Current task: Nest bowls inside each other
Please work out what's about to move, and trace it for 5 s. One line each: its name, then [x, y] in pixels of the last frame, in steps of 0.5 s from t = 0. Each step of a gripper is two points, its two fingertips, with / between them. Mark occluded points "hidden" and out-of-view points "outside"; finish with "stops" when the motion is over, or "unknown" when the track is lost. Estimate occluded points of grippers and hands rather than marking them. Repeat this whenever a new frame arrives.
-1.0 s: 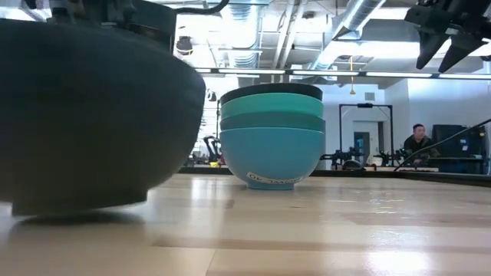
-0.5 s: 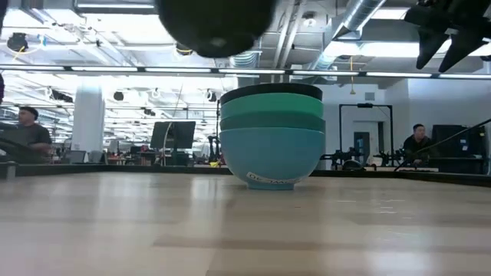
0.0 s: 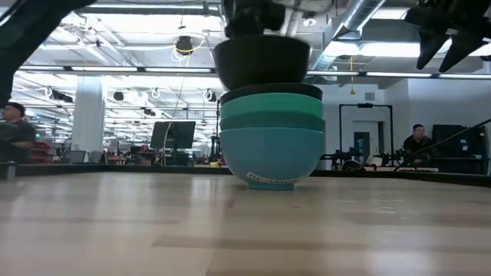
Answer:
black bowl: [262, 67] [273, 67] [273, 86] [287, 103] [291, 106] stops
black bowl: [272, 114] [270, 114] [273, 112] [288, 113] [292, 113] stops
mint green bowl: [272, 125] [270, 125] [274, 124] [288, 123] [293, 123] stops
dark green bowl: [272, 142] [271, 142] [274, 141] [288, 141] [293, 141] stops
blue bowl with label: [272, 157] [271, 157] [274, 157] [288, 157] [293, 157] stops
robot's left gripper: [255, 72]/[255, 72] [269, 80]/[269, 80] [265, 94]/[265, 94] [283, 88]/[283, 87] outside outside outside [121, 6]/[121, 2] [130, 39]/[130, 36] [133, 88]/[134, 87] [133, 91]/[133, 90]
robot's right gripper: [419, 69]/[441, 72] [423, 70]/[445, 72] [423, 69]/[445, 72] [421, 69]/[443, 70] outside/[407, 6] outside outside [397, 6]/[398, 25] [377, 79]/[385, 91] [375, 89]/[386, 100] [375, 89]/[386, 100]

